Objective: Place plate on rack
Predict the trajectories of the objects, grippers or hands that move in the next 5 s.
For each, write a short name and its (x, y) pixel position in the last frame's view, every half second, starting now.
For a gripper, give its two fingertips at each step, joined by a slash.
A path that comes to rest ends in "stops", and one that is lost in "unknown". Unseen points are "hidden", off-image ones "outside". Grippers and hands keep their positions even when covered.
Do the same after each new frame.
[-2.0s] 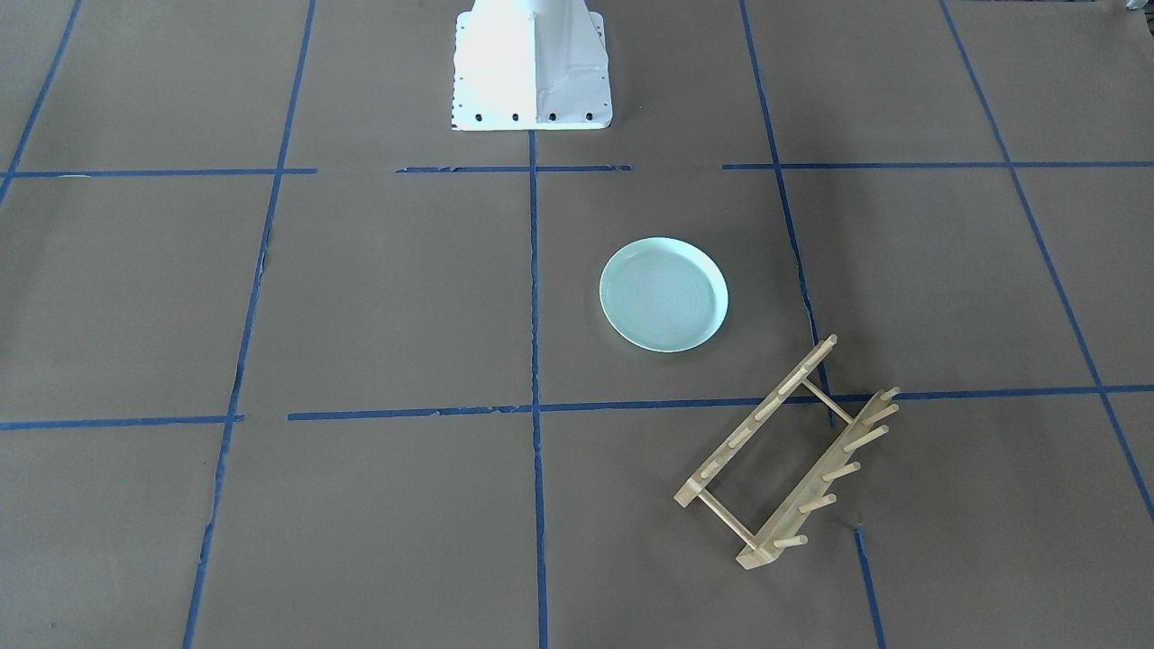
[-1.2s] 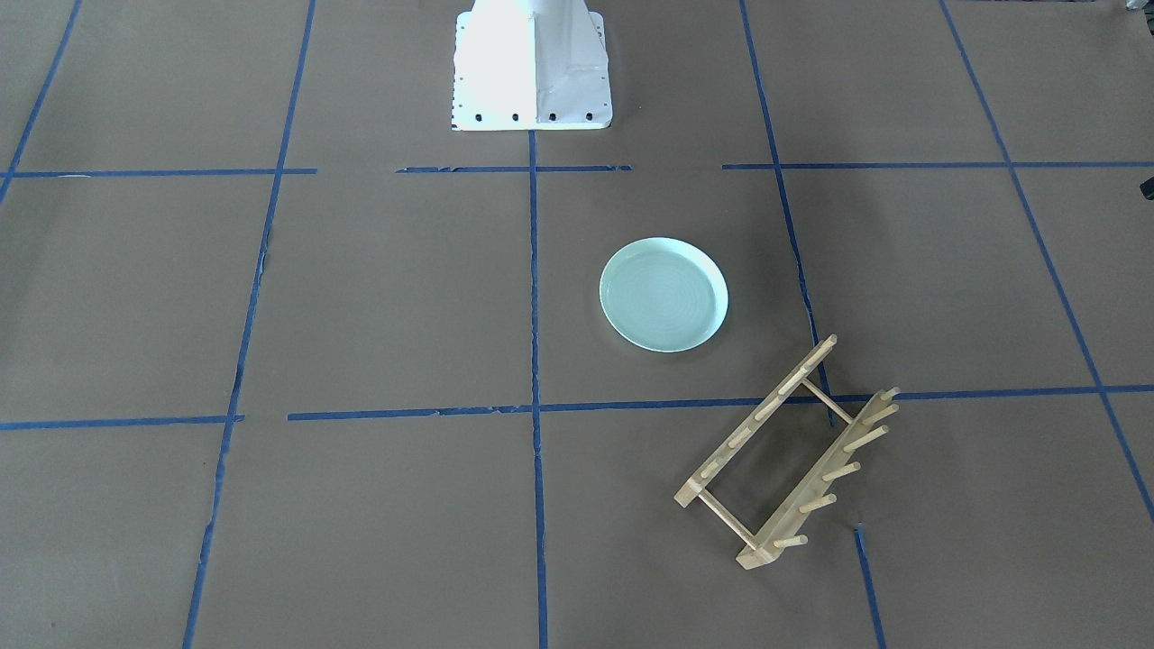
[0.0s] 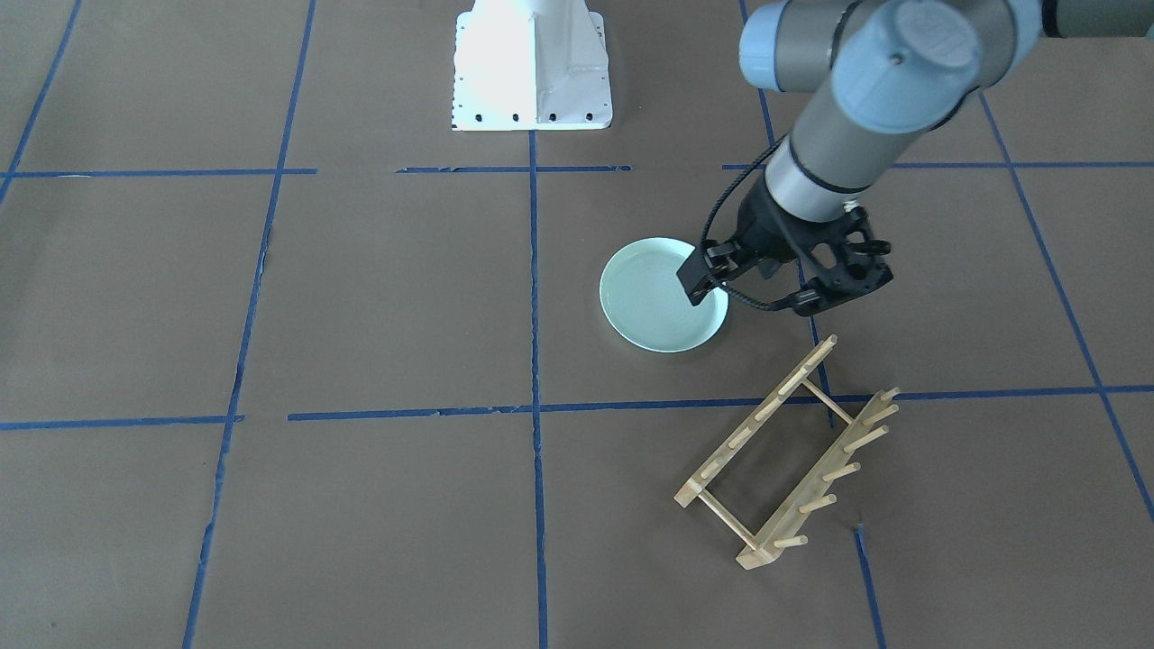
light green plate: (664, 294) (664, 294) (664, 294) (664, 294) (664, 294) (659, 295) (655, 297) (644, 302) (660, 329) (725, 380) (791, 431)
robot's left gripper: (756, 276)/(691, 299) (653, 297)/(595, 328) (632, 299)/(578, 326) (623, 312)/(594, 325) (621, 313)/(597, 324) (608, 320)/(607, 320) (602, 312)/(601, 312) (580, 286)/(578, 287) (619, 286)/(618, 286) (725, 311)/(724, 310) (835, 407)/(835, 407)

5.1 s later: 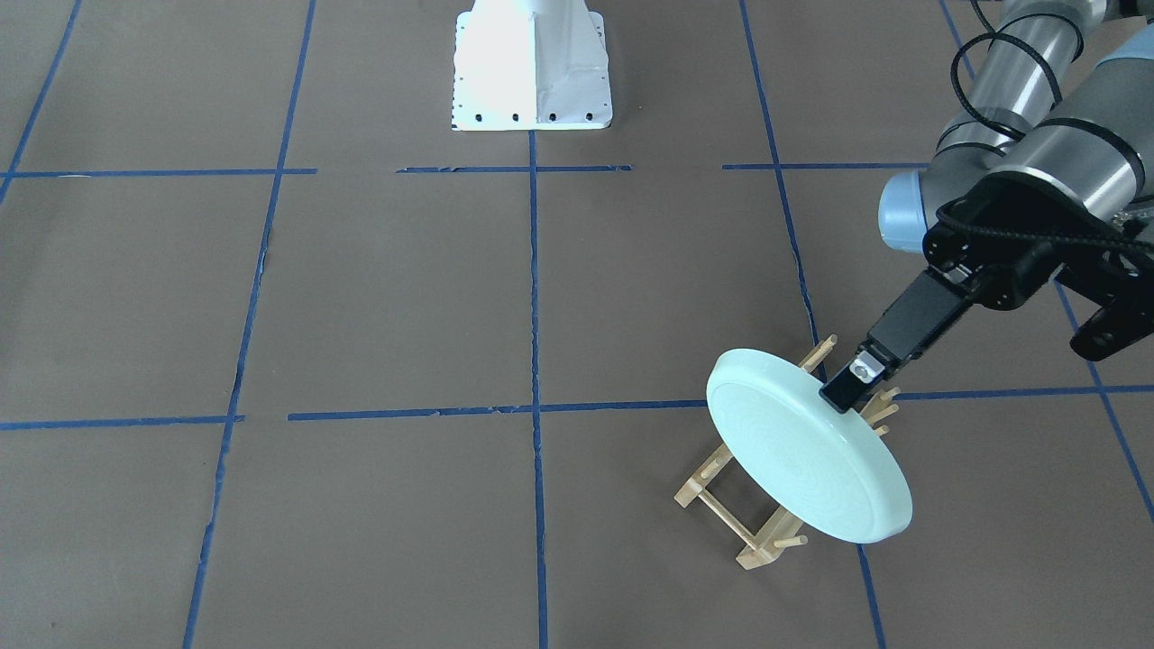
light green plate: (810, 445) (811, 460) (810, 472) (800, 469) (790, 466) (775, 486) stops
robot's left gripper: (856, 422)/(857, 422) (860, 441)/(860, 441) (831, 444)/(831, 444) (818, 443)/(818, 443) (811, 445)/(811, 444) (832, 445)/(829, 446) (915, 393)/(891, 396) (1035, 355)/(986, 352) outside/(1120, 312) outside outside

